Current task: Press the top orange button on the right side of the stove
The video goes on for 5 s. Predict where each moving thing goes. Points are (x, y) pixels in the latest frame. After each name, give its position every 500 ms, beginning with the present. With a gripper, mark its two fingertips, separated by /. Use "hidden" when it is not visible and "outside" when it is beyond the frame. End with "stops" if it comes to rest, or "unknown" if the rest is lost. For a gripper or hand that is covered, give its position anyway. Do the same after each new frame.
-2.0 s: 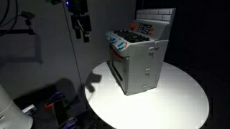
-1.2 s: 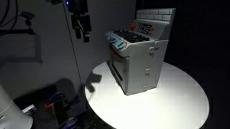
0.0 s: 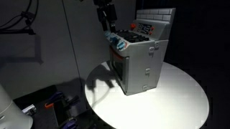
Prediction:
black robot gripper: (106, 30)/(113, 32) (119, 28)/(126, 29) (131, 27)/(138, 27) (135, 26)/(143, 26) (136, 26)/(143, 26) (139, 26)/(146, 27) (144, 27)/(151, 28) (147, 29)/(153, 30) (148, 29)/(154, 30) (149, 29)/(155, 31) (150, 30)/(156, 31)

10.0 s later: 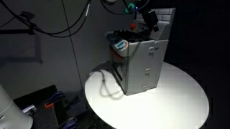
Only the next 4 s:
black robot gripper: (151, 30)/(157, 31) (151, 30)/(156, 32) (151, 30)/(157, 32) (152, 30)/(158, 32) (151, 30)/(157, 32) (144, 27)/(150, 28) outside outside outside

